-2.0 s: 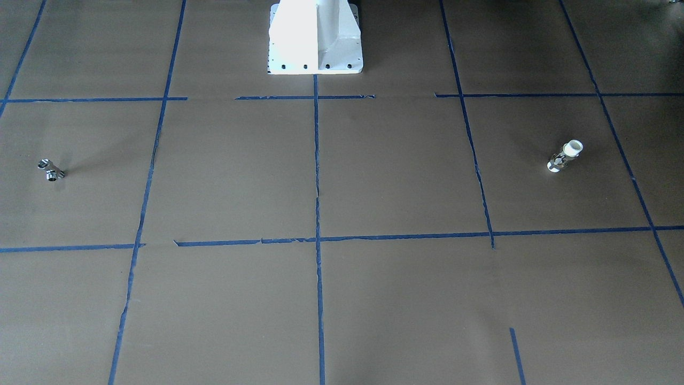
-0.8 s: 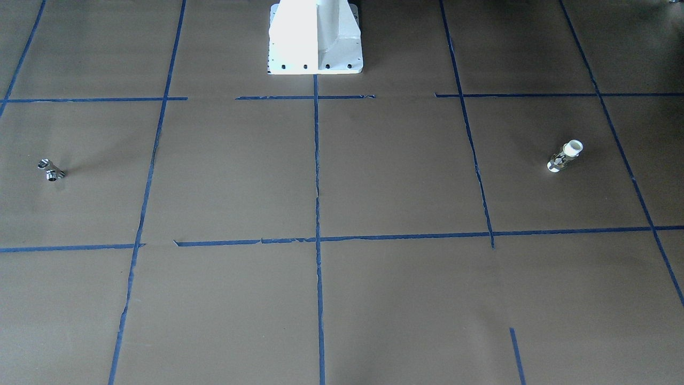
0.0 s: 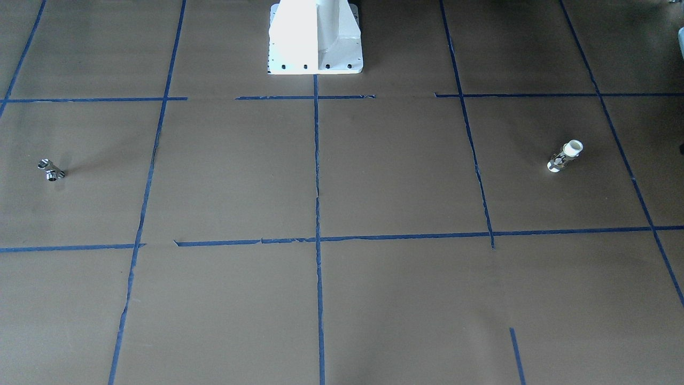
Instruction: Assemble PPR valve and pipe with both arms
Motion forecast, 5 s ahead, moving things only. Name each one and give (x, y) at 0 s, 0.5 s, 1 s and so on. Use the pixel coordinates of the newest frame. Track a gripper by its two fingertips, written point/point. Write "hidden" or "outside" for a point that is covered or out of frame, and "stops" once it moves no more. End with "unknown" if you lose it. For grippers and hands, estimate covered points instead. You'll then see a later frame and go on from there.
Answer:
white PPR valve with metal body: (564, 156) (564, 156) (564, 156) (564, 156) (564, 156) (564, 156) (559, 149) (532, 147) (451, 154) (369, 162) (310, 168)
robot's left gripper: outside (670, 166)/(628, 159) (622, 158)/(585, 153) (611, 158)/(574, 154) (606, 158)/(568, 154) (600, 158)/(566, 154) (586, 159)/(572, 157) (570, 141)/(554, 140) (467, 129)/(451, 128) (364, 146)/(349, 147) (315, 165)/(300, 167)

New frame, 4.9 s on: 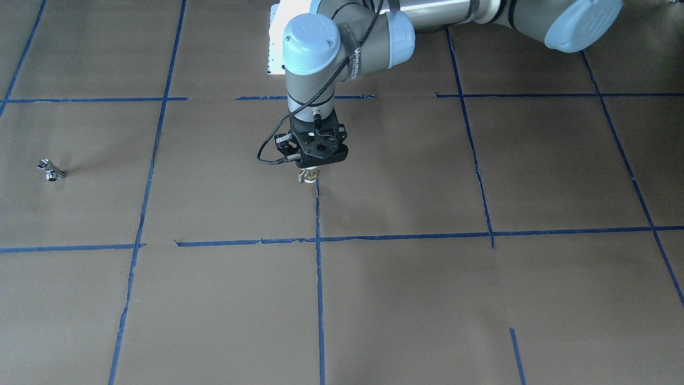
robot's left gripper: (319, 163)/(304, 165) (316, 167)/(301, 169) (323, 169)/(308, 172) (328, 170)/(311, 172) (335, 165)/(299, 170) (365, 158)/(324, 158) (474, 163)/(431, 155) (654, 169)/(608, 156) outside outside outside
robot's right gripper: outside outside outside outside outside outside outside outside outside (18, 170)/outside (51, 161)/(10, 169)

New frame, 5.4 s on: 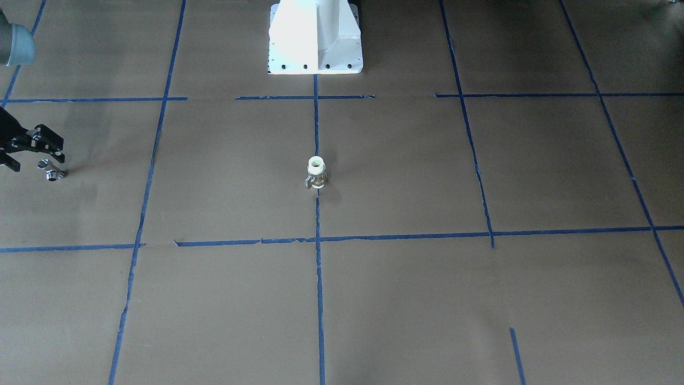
small chrome pipe fitting: (50, 170) (54, 170) (57, 171) (81, 169) (147, 162) (213, 155) (273, 149) (311, 148) (322, 151) (320, 154) (318, 156)
robot's right gripper: (64, 161)/(23, 168) (65, 164)/(31, 171) (58, 168)/(44, 170) (81, 168)/(69, 171) (155, 170)/(143, 176) (217, 161)/(205, 166) (279, 143)/(267, 149) (321, 146)/(310, 151) (329, 147)/(318, 152) (326, 149)/(316, 154) (324, 153)/(314, 158)

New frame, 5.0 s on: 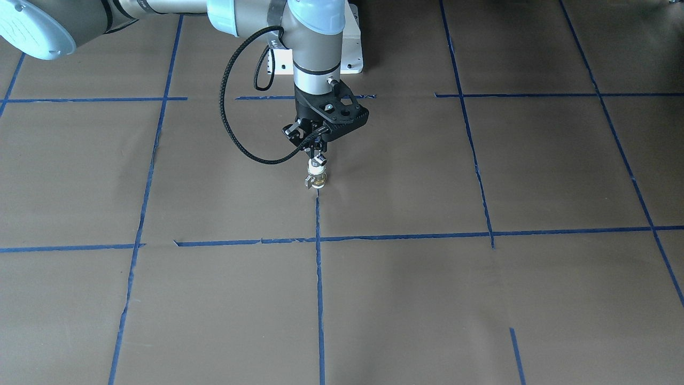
robot's right gripper: (324, 153)/(314, 158) (324, 153)/(313, 158) (324, 153)/(314, 158) (323, 154)/(313, 159) (323, 155)/(312, 161) (332, 150)/(304, 164) (325, 159)/(286, 176) (264, 201)/(217, 218) (96, 247)/(42, 273) outside outside

